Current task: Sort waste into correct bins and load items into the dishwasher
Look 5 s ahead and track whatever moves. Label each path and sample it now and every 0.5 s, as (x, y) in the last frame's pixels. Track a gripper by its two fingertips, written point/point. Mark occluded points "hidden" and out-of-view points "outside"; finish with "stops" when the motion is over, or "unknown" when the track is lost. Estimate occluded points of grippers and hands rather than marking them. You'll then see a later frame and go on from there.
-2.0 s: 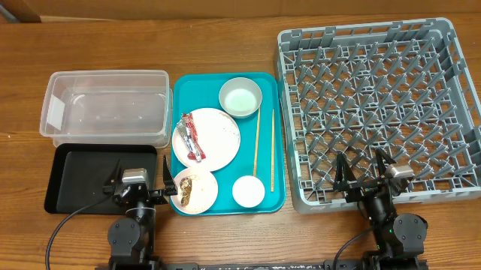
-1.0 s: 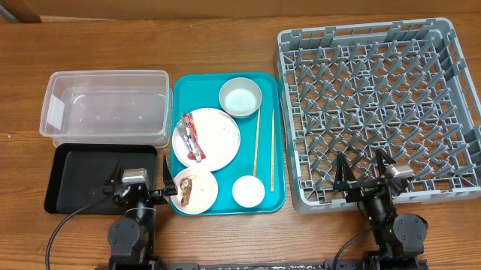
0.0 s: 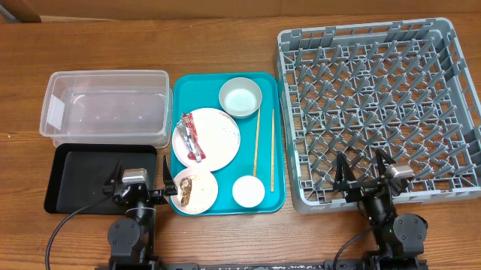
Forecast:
white cup: (248, 191) (248, 191) (248, 191) (248, 191) (248, 191) (248, 191) (248, 191) (249, 191) (252, 183) (241, 152) (244, 141)
robot's left gripper: (123, 160)/(164, 157) (123, 160)/(164, 157) (158, 159)/(190, 163) (158, 150)/(196, 169) (164, 138)/(201, 144) (198, 169)/(231, 172) (219, 181)/(251, 186) (234, 183)/(245, 185) (240, 186)/(240, 186) (222, 149)/(222, 149) (223, 136)/(223, 136)
robot's right gripper: (341, 154)/(377, 150) (341, 154)/(377, 150) (334, 157)/(365, 150) (345, 162)/(377, 146) (338, 127)/(371, 130) (326, 128)/(356, 132) (322, 129)/(352, 135) (322, 130)/(352, 136) (322, 130)/(352, 136) (313, 128)/(337, 126) (263, 159)/(276, 134)

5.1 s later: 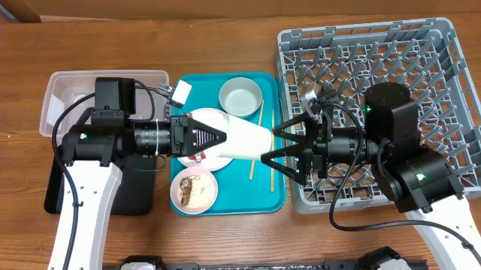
white cup: (245, 139) (244, 141) (279, 134) (338, 129) (344, 147) (338, 157) stops
pink bowl: (194, 191) (194, 191) (194, 191) (194, 191) (194, 191) (194, 191) (194, 191) (195, 191) (181, 185) (160, 174) (150, 162)
brown food scrap: (186, 191) (186, 191) (186, 191) (186, 191) (186, 191) (186, 191) hidden hidden hidden (155, 180) (142, 174)
robot's left gripper: (225, 137)/(225, 137) (227, 138)/(227, 138) (223, 139)/(229, 136) (206, 145)/(227, 139) (205, 146)/(227, 140) (204, 158)/(224, 154) (206, 195)/(228, 195) (216, 195)/(219, 195) (217, 191)/(218, 191) (177, 162)/(177, 162) (149, 155)/(149, 155)
robot's right gripper: (262, 159)/(273, 131) (256, 163)/(259, 138) (261, 156)/(264, 138) (343, 138)/(362, 146) (340, 151)/(362, 159) (334, 125)/(369, 138) (324, 111)/(356, 121) (322, 115)/(354, 126) stops

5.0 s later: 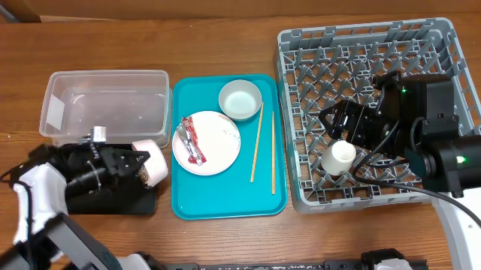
pink bowl: (150, 162) (141, 154) (138, 152) (139, 152) (187, 166) (220, 193) (228, 193) stops
red and silver wrapper: (191, 141) (191, 141) (191, 141) (191, 141) (191, 141) (191, 141) (191, 141) (191, 141) (191, 141) (190, 143) (178, 137)
brown food scrap: (142, 174) (113, 182) (110, 180) (110, 180) hidden (110, 180) (110, 180) (110, 180) (110, 180) hidden hidden
robot's left gripper: (149, 155)/(149, 155) (134, 150)/(134, 150) (131, 149)/(131, 149) (131, 150)/(131, 150) (182, 166)/(182, 166) (241, 191)/(242, 191) (245, 195)/(245, 195) (224, 178)/(261, 182) (189, 149)/(211, 144) (187, 155)/(199, 153) (184, 146)/(184, 146)

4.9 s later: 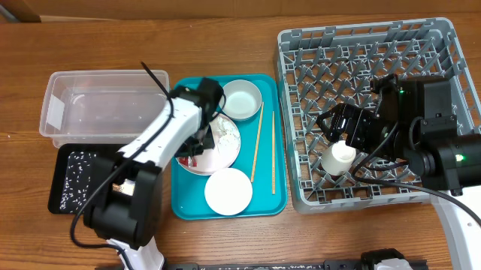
red and silver wrapper: (187, 146) (141, 101) hidden hidden (144, 112) (144, 112) (144, 112) hidden (144, 112) stops
crumpled white napkin: (221, 133) (221, 133) (221, 133) (221, 135) (213, 134) (176, 128) (129, 123) hidden hidden hidden (119, 121)
robot's left gripper: (187, 155)/(187, 154) (136, 105)/(138, 104) (164, 114)/(181, 108) (218, 122)/(237, 124) (216, 142)/(217, 142) (148, 90)/(149, 90) (133, 101)/(136, 99) (147, 121)/(195, 117) (148, 97)/(198, 96) (112, 103)/(166, 106) (119, 128)/(167, 133)

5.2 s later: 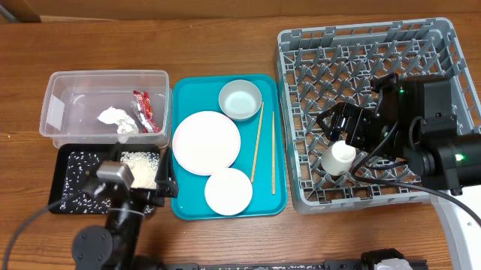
pink bowl: (228, 191) (228, 191) (228, 191) (228, 191) (228, 191) (228, 191) (236, 174) (245, 152) (254, 130) (338, 49) (379, 59)
robot's left gripper: (122, 144)/(168, 148) (137, 153)/(176, 155) (145, 159)/(180, 159) stops
robot's right gripper: (319, 120)/(353, 131) (319, 120)/(353, 131) (319, 120)/(353, 131) (319, 119)/(353, 131) (270, 157)/(298, 154) (244, 182)/(262, 174) (249, 186)/(255, 182) (251, 185)/(251, 185) (274, 153)/(275, 153) (372, 65)/(372, 65) (400, 74)/(400, 74)

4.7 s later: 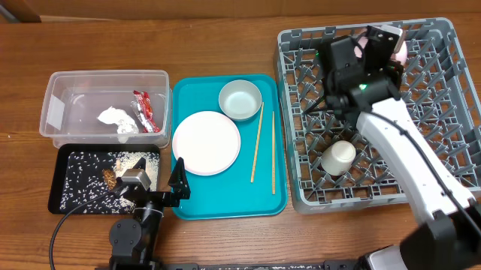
pink bowl: (382, 49) (377, 67) (369, 79) (358, 94) hidden (343, 104) stops
pale grey bowl: (240, 100) (240, 100) (240, 100) (240, 100) (240, 100) (240, 100) (240, 100) (235, 98) (237, 97) (270, 87) (369, 67)
white plate: (206, 143) (206, 143) (206, 143) (206, 143) (206, 143) (206, 143) (206, 143) (206, 143) (206, 147) (207, 154) (207, 154)
robot's right gripper: (398, 67)/(398, 67) (390, 85)/(390, 85) (381, 100)/(381, 100) (349, 116)/(364, 117) (278, 104)/(301, 106) (241, 140)/(258, 142) (257, 97)/(270, 101) (248, 106)/(256, 109) (253, 113)/(253, 114) (287, 85)/(287, 85) (418, 67)/(418, 67)

